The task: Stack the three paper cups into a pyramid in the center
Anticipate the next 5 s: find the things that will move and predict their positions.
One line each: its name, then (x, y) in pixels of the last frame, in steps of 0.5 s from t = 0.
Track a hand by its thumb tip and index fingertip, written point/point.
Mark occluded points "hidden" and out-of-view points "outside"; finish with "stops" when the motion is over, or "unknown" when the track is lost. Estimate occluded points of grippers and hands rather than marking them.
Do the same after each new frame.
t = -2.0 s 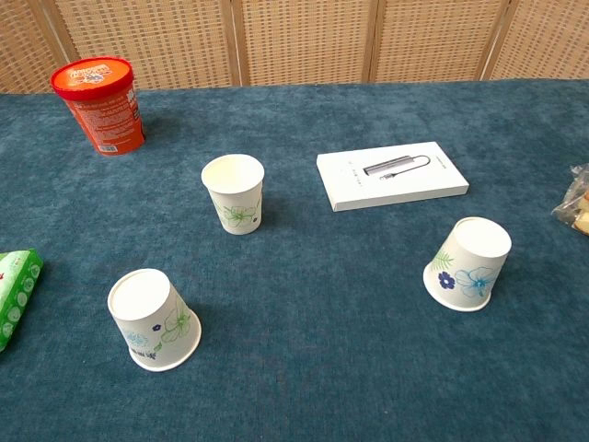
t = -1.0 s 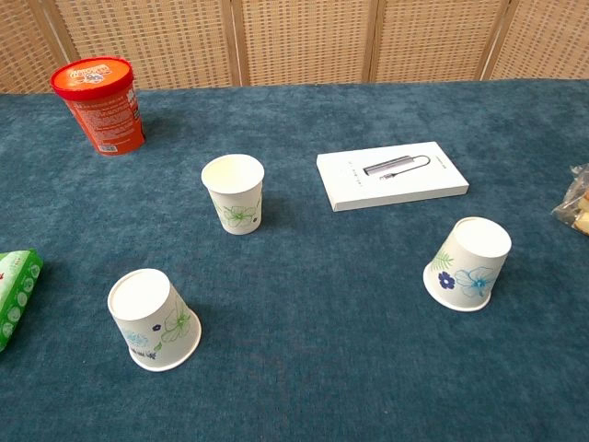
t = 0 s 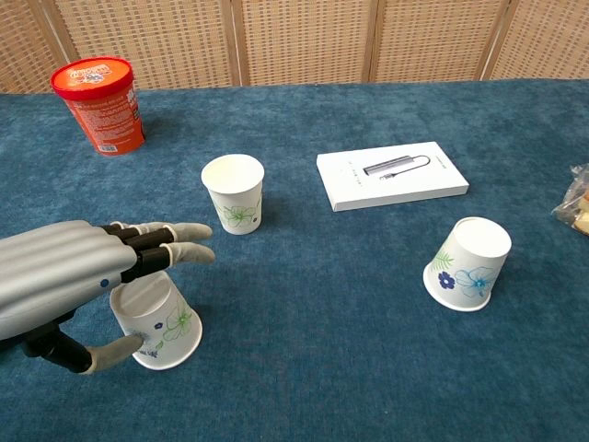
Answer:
paper cup with blue dandelion print: (156, 319) (154, 322) (168, 299) (228, 261) (283, 241) (325, 240) stops
left robot hand: (142, 340)/(214, 257) (165, 343)/(213, 293) (182, 316)/(219, 277) (245, 274)/(277, 241) (304, 251)/(329, 220) (342, 252)/(367, 218) (345, 250)/(393, 174) (216, 173)/(284, 74) (43, 145)/(117, 25) outside outside
right robot hand: outside outside outside outside outside outside outside outside outside (569, 245)/(514, 149) (520, 271)/(457, 173)

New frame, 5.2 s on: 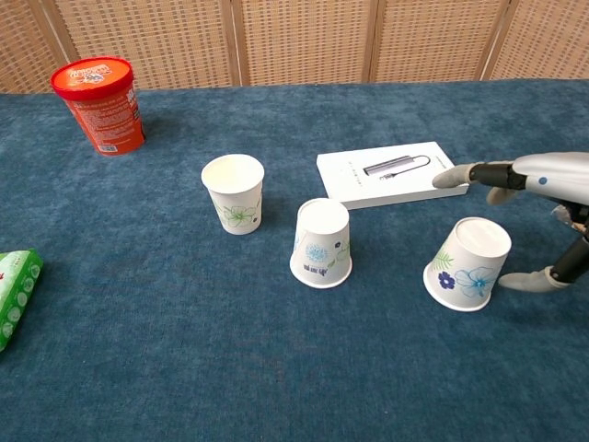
paper cup with blue flowers: (467, 264) (467, 264) (468, 266) (469, 269) (439, 255) (407, 241) (392, 239) (381, 241) stops
right robot hand: (501, 281)/(434, 183) (492, 280)/(432, 196) (491, 275)/(441, 215) (494, 275)/(453, 234) (463, 260)/(422, 219) (429, 243)/(390, 204) (412, 240)/(375, 203) (400, 242)/(364, 203) (397, 242)/(361, 203) (404, 240)/(357, 192) (420, 214)/(372, 169)

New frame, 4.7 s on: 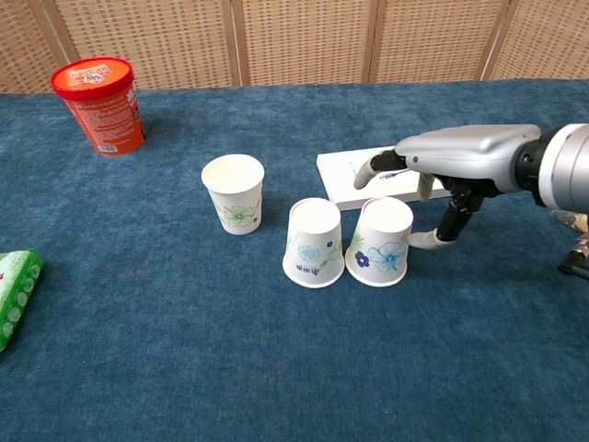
paper cup with green flower and fern: (235, 193) (235, 193) (235, 193) (235, 193) (235, 193) (235, 193) (235, 193) (235, 193) (234, 194) (220, 191) (175, 169)
left robot hand: outside outside outside (8, 203)/(86, 104) (110, 197)/(169, 118) (149, 196)/(203, 124) (211, 211)/(258, 146) (235, 209)/(276, 145) (239, 207)/(277, 150) (232, 203)/(262, 173) (184, 186)/(217, 159)
right robot hand: (408, 239)/(356, 187) (429, 197)/(382, 157) (518, 154)/(467, 102) (587, 143)/(560, 86) outside outside outside outside outside outside outside

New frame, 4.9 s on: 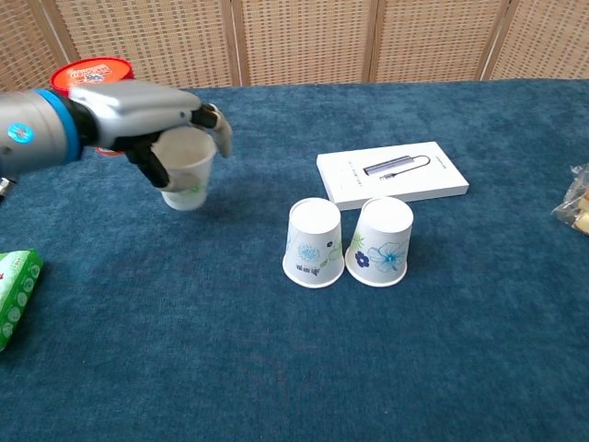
paper cup with green flower and fern: (183, 168) (142, 172) (142, 186) (181, 201) (181, 201) (180, 202) (180, 202) (179, 202) (169, 189) (147, 150) (137, 156)
left robot hand: (194, 182)/(226, 155) (142, 201)/(181, 178) (126, 213)/(179, 185) (154, 203)/(221, 159) (131, 185)/(190, 134) (107, 189)/(161, 140) (126, 205)/(177, 160) (150, 210)/(189, 176) (150, 194)/(182, 167) (125, 149)/(168, 131) (127, 151)/(166, 145)

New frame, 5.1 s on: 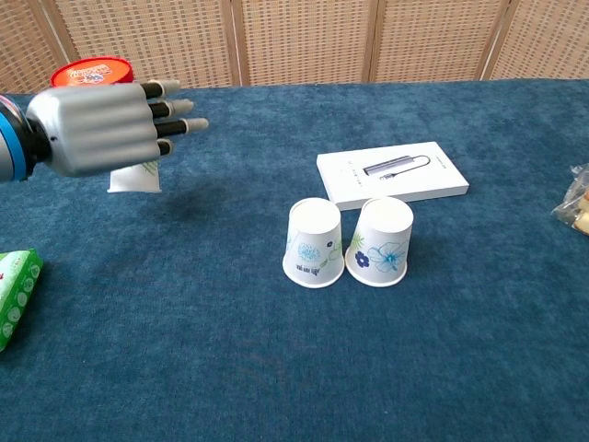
paper cup with green flower and fern: (134, 157) (132, 198) (133, 217) (133, 217) (133, 217) (133, 217) (133, 216) (138, 201) (173, 154) (253, 128) (318, 148)
left robot hand: (127, 152)/(166, 148) (138, 192)/(193, 178) (124, 157)/(192, 142) (86, 154)/(158, 92) (72, 209)/(144, 152) (99, 222)/(159, 180) (120, 222)/(159, 198) (131, 202)/(160, 185) (163, 151)/(195, 133) (241, 121)/(275, 104) (311, 143)/(343, 126)

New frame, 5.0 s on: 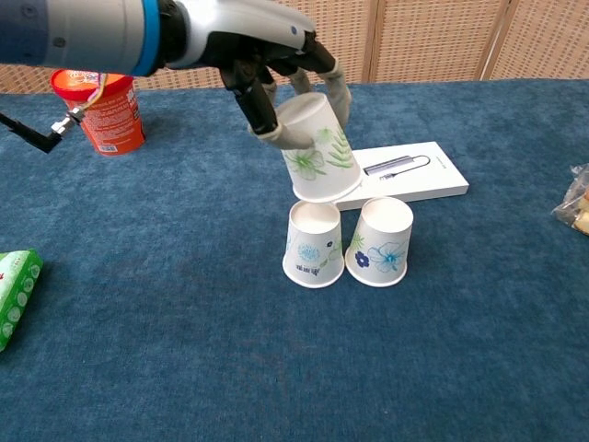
paper cup with green flower and fern: (318, 148) (349, 174) (352, 182) stops
left robot hand: (311, 143)/(343, 126) (348, 170)/(376, 153) (352, 179)/(381, 162) (348, 180)/(375, 164) (347, 171)/(391, 126) (315, 133)/(372, 67) (230, 64)/(290, 0) outside outside outside outside

